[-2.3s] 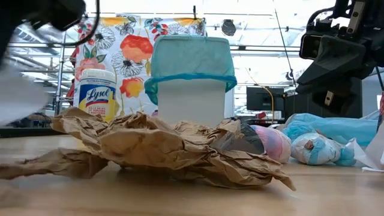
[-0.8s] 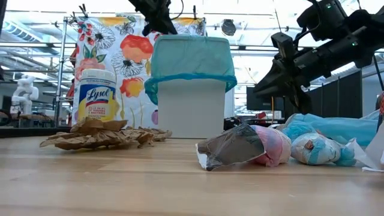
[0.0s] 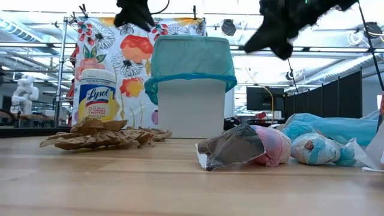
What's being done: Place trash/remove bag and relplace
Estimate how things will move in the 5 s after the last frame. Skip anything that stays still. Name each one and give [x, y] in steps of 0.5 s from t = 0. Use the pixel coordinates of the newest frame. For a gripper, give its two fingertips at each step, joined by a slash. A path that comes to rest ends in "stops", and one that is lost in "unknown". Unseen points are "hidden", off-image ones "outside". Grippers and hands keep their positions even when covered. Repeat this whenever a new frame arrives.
large crumpled brown paper: [96, 136] [96, 136] [96, 136] [95, 135] [95, 134] [128, 84] [160, 33] [184, 9] [190, 24] hidden hidden
small crumpled brown paper: [126, 138] [126, 138] [126, 138] [128, 139] [131, 140] [137, 141] [144, 142] [148, 142] stops
robot's left gripper: [148, 29]/[152, 24] [112, 52]/[117, 44] [83, 54]/[86, 44] [66, 47]/[63, 38] [64, 39]/[60, 30] [69, 39]/[66, 31] [78, 41]/[74, 34] [91, 52]/[92, 47] [95, 57]/[97, 53] stops
robot's right gripper: [244, 48]/[245, 51] [269, 7]/[268, 12] [205, 18]/[206, 25] [134, 67]/[145, 78] [123, 140]/[137, 141] [153, 129]/[154, 129] [185, 21]/[185, 21] [195, 7]/[195, 7] [199, 31]/[202, 32] [201, 35]/[207, 38] [191, 21]/[194, 28]

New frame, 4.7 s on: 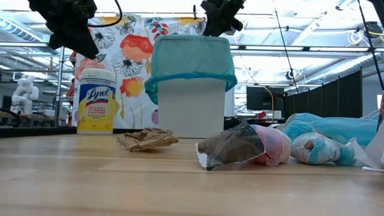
torn brown paper strip: [148, 134] [148, 134] [149, 133] [150, 132] [155, 120] [163, 66] [177, 11] hidden hidden hidden hidden
robot's left gripper: [95, 59]/[98, 55] [95, 59]/[98, 55] [94, 59]/[97, 54] [93, 59]/[96, 54] [93, 59]/[96, 54] [94, 59]/[96, 54] [93, 59]/[95, 54] [93, 59]/[95, 53] [93, 59]/[95, 54] [92, 59]/[94, 54] [89, 58]/[90, 52]
robot's right gripper: [204, 39]/[210, 41] [183, 16]/[185, 25] [161, 76]/[164, 82] [146, 126]/[149, 125] [162, 134]/[162, 134] [169, 65]/[169, 65] outside [192, 34]/[193, 36] [194, 22]/[198, 27] [175, 20]/[180, 27] [158, 103]/[168, 106]

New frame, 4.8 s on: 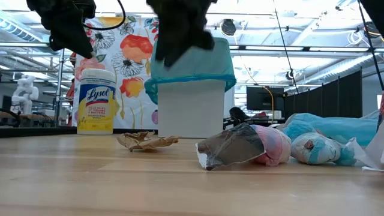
small crumpled brown paper: [148, 142] [149, 139] [172, 96] [202, 4] [194, 19] hidden hidden hidden hidden hidden hidden
robot's left gripper: [91, 59]/[92, 53] [89, 58]/[90, 52] [97, 58]/[97, 53] [134, 61]/[135, 59] [152, 56]/[153, 53] [159, 40]/[160, 37] [156, 31]/[156, 27] [158, 16]/[156, 4] [162, 27]/[154, 6] [192, 84]/[189, 65] [224, 123]/[232, 110]
robot's right gripper: [160, 62]/[168, 68] [160, 148]/[170, 147] [188, 97]/[188, 97] [210, 7]/[210, 7] [199, 26]/[200, 26] [207, 37]/[211, 40] [246, 2]/[250, 10] outside outside [367, 25]/[370, 45] [381, 37]/[378, 49]

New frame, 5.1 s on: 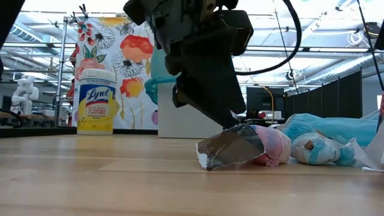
silver foil wrapper: [231, 147] [229, 148] [218, 45] [190, 17] [179, 37] hidden hidden hidden hidden hidden hidden
pink taped bundle: [268, 145] [295, 149] [312, 154] [312, 154] [312, 154] [312, 154] [312, 154] [310, 154] [306, 156] [301, 157] [301, 158]
blue and white taped bundle: [322, 150] [336, 150] [336, 150] [336, 150] [336, 150] [336, 150] [336, 150] [317, 130] [270, 81] [224, 31] [199, 28]
robot's left gripper: [226, 127]/[235, 113] [225, 140]/[226, 139] [222, 28]/[222, 28] [187, 12]/[187, 12] [176, 30]/[179, 28] [167, 23]/[170, 18] [133, 27]/[137, 19] [96, 42]/[102, 30] [81, 35]/[83, 20] [80, 42]/[80, 34] [82, 19]/[78, 10]
robot's right gripper: outside/[382, 46] [380, 24]/[374, 35] [380, 17]/[375, 32] [336, 27]/[343, 41] [296, 33]/[309, 47] [269, 17]/[277, 34] [295, 38]/[294, 54] [312, 118]/[309, 123] [297, 157]/[296, 157] [224, 37]/[224, 37] outside

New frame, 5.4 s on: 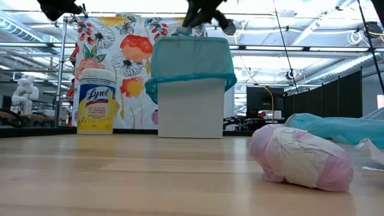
white paper scrap: [373, 153] [373, 153] [373, 153] [373, 153] [373, 153] [360, 136] [327, 93] [294, 50] [275, 25] hidden hidden
robot's left gripper: [81, 13]/[75, 3] [90, 8]/outside [97, 37]/[89, 25] [96, 55]/[89, 43] [96, 53]/[88, 41] [96, 53]/[88, 41] [95, 54]/[88, 41] [100, 61]/[95, 49] [114, 61]/[112, 52] [121, 50]/[119, 39] [121, 49]/[120, 38]
robot's right gripper: [184, 27]/[187, 29] [185, 24]/[194, 30] [210, 5]/[219, 16] [267, 2]/[280, 11] [342, 38]/[374, 51] outside [377, 122]/[379, 123] [342, 28]/[342, 28] [253, 8]/[253, 8] [212, 26]/[212, 27] [212, 39]/[217, 42]

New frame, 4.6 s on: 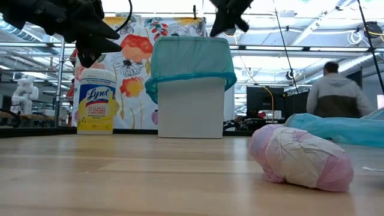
crumpled white tissue: hidden hidden hidden hidden hidden hidden [380, 59] [323, 26] [235, 8] hidden hidden
robot's left gripper: [121, 50]/[119, 39] [122, 48]/[120, 37] [122, 48]/[120, 37] [115, 47]/[112, 35] [111, 53]/[108, 40] [111, 52]/[108, 40] [111, 53]/[108, 40] [112, 53]/[108, 40] [116, 55]/[114, 44] [119, 58]/[118, 48] [119, 58]/[118, 48]
robot's right gripper: [211, 37]/[212, 37] [216, 31]/[221, 34] [242, 11]/[249, 18] [277, 16]/[291, 25] outside outside outside [302, 9]/[302, 9] outside [198, 13]/[198, 14] [193, 39]/[198, 43]

